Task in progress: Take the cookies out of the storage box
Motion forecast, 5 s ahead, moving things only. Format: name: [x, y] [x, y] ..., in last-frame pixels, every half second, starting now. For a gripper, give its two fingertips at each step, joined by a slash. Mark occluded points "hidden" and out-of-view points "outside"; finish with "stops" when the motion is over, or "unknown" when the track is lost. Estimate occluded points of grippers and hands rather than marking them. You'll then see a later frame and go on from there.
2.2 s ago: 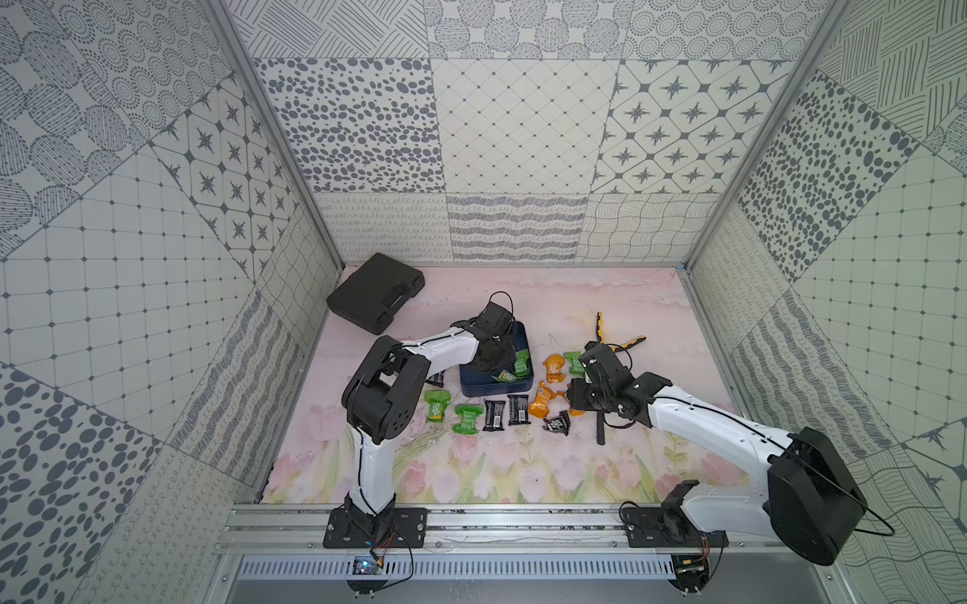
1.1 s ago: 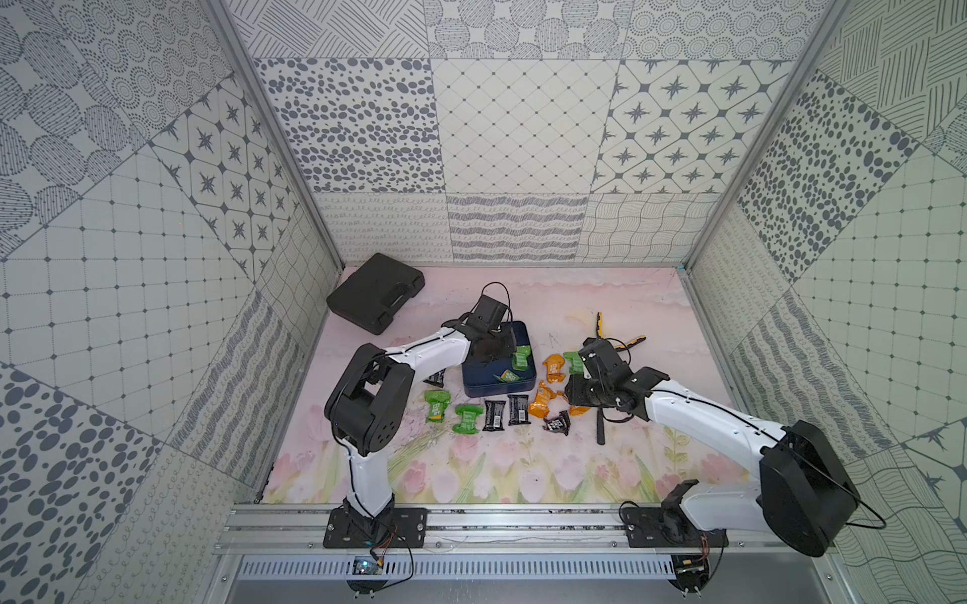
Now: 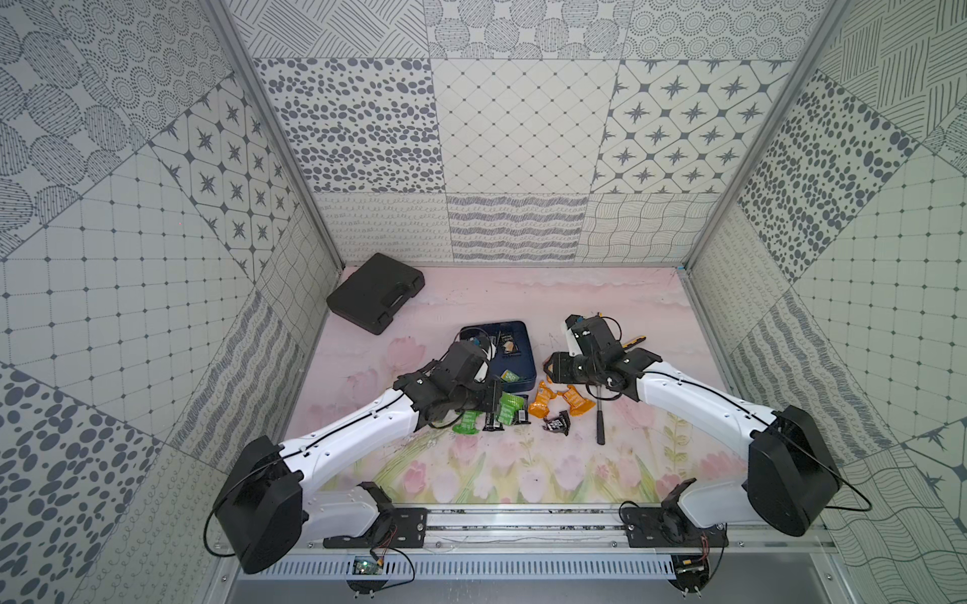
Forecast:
green cookie packet: [511, 408] [525, 449] [538, 448] stops
left gripper: [502, 408]/[503, 400] [518, 447]/[523, 441] [531, 446]/[538, 438] [519, 428]/[527, 417] [478, 398]/[486, 385] [437, 381]/[447, 367] stops
right gripper: [547, 376]/[544, 362] [555, 387]/[552, 373] [560, 391]/[557, 378] [555, 381]/[551, 367] [530, 363]/[527, 349] [503, 355]/[500, 340] stops

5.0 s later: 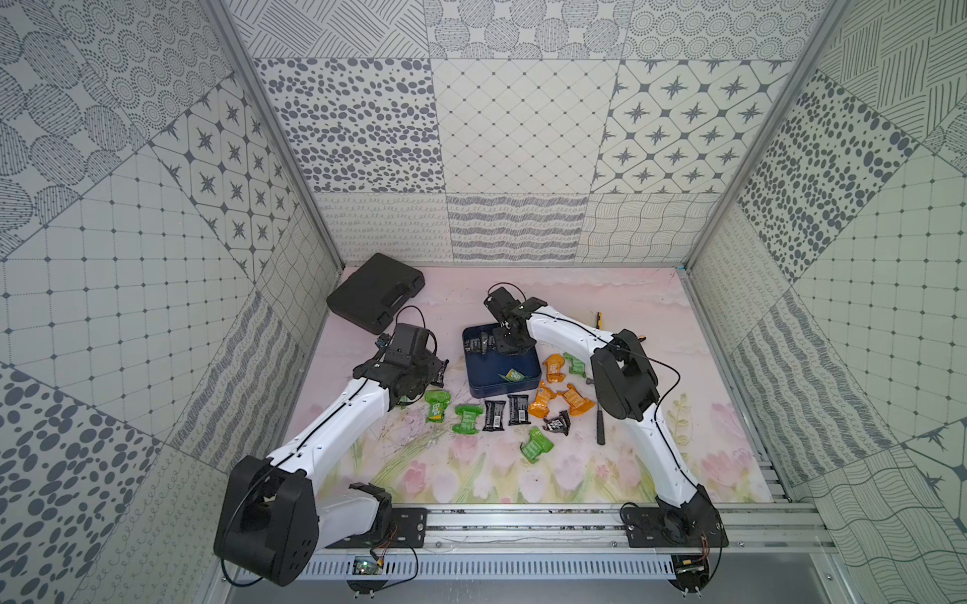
black cookie packet: [494, 344] [497, 348] [499, 349] [499, 349] [499, 349] [499, 349] [498, 348] [497, 347] [504, 347] [513, 349] [503, 383]
black cookie packet: [473, 346] [473, 346] [473, 346] hidden hidden [473, 346] [473, 346] [473, 346] [484, 353] [499, 362] [499, 362]
black cookie packet: [485, 344] [485, 344] [485, 344] [485, 344] [485, 344] [485, 344] [485, 344] [485, 344] [496, 351] [511, 362] [511, 364]
left gripper: [437, 377]/[447, 362] [437, 377]/[447, 362] [440, 373]/[449, 359] [460, 365]/[469, 352] [480, 356]/[489, 344] [469, 360]/[478, 348] [459, 366]/[468, 353] [452, 372]/[461, 358] [448, 374]/[457, 360] [443, 375]/[453, 361] [438, 376]/[449, 362]
right gripper: [506, 350]/[506, 343] [514, 344]/[512, 336] [542, 335]/[541, 328] [545, 340]/[542, 330] [548, 345]/[544, 333] [515, 339]/[510, 325] [504, 342]/[500, 331] [501, 349]/[498, 341] [509, 350]/[506, 343] [519, 353]/[516, 345] [510, 386]/[507, 379]

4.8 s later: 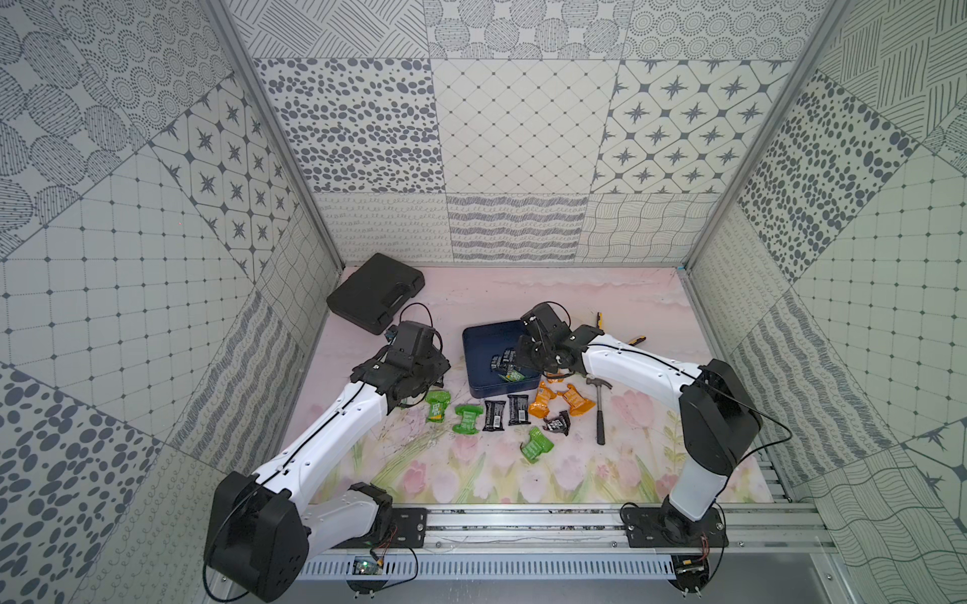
black cookie packet: [509, 358] [494, 420] [500, 451] stops
left gripper: [440, 376]/[450, 362] [437, 376]/[447, 362] [437, 376]/[447, 362] [438, 375]/[447, 361] [458, 373]/[471, 358] [480, 374]/[494, 359] [493, 372]/[505, 359] [500, 371]/[509, 361] [503, 369]/[509, 362] [501, 366]/[507, 360] [497, 361]/[505, 355]
right gripper: [515, 361]/[512, 353] [502, 424]/[500, 417] [506, 453]/[503, 445] [508, 445]/[503, 430] [540, 402]/[536, 388] [560, 384]/[557, 370] stops

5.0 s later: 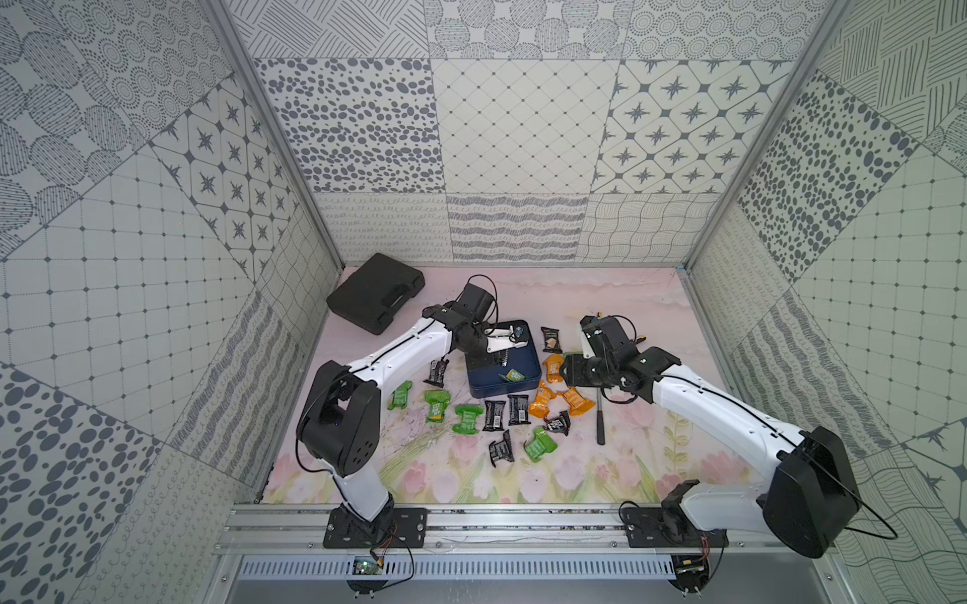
green cookie packet: [512, 376] [512, 376] [512, 376] [512, 376] [512, 376] [512, 376] [512, 376] [512, 375] [511, 373] [509, 370] [508, 353]
black cookie packet: [497, 356] hidden hidden hidden [459, 467] stops
black cookie packet: [505, 356] hidden hidden hidden hidden [464, 450] stops
left gripper: [497, 361]/[505, 355] [479, 409]/[487, 403] [459, 451]/[467, 448] [458, 469]/[466, 466] [458, 465]/[474, 461] [451, 427]/[463, 417] [435, 399]/[446, 388] [429, 384]/[440, 374] [428, 381]/[439, 370] stops
right gripper: [564, 377]/[561, 364] [559, 379]/[555, 365] [556, 382]/[553, 368] [557, 386]/[554, 372] [549, 376]/[545, 362] [518, 369]/[512, 357] [506, 373]/[498, 362] [511, 375]/[499, 369] [511, 370]/[502, 367] [511, 365]/[505, 364] [509, 349]/[503, 347]

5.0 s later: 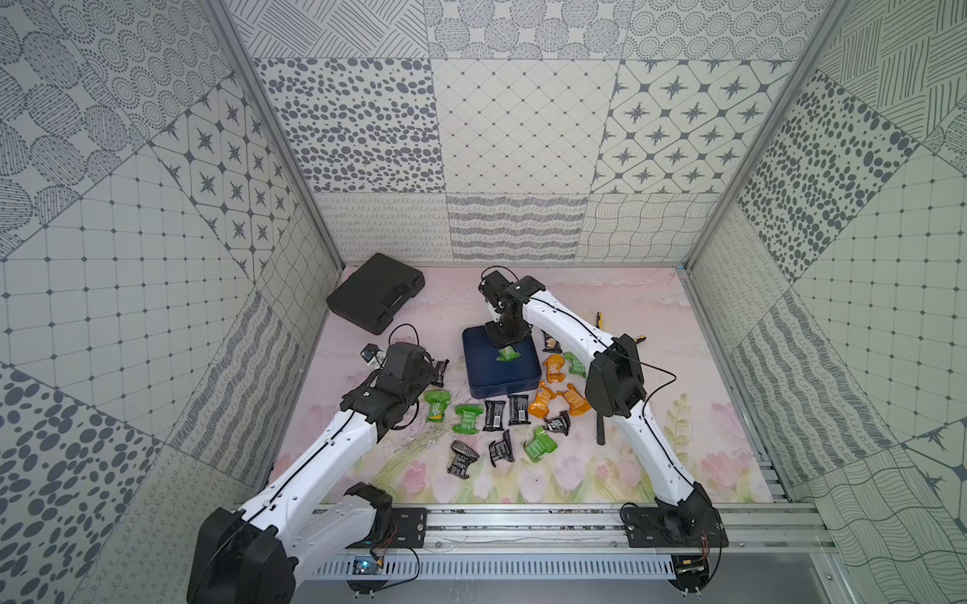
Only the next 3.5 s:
green cookie packet: [508, 353] [529, 365] [580, 422] [585, 443] stops
right gripper: [509, 349]/[503, 347] [530, 361]/[524, 359] [583, 418]/[576, 416] [588, 440]/[577, 435] [590, 411]/[582, 401] [607, 368]/[607, 353] [618, 360]/[619, 342] [615, 365]/[617, 347]

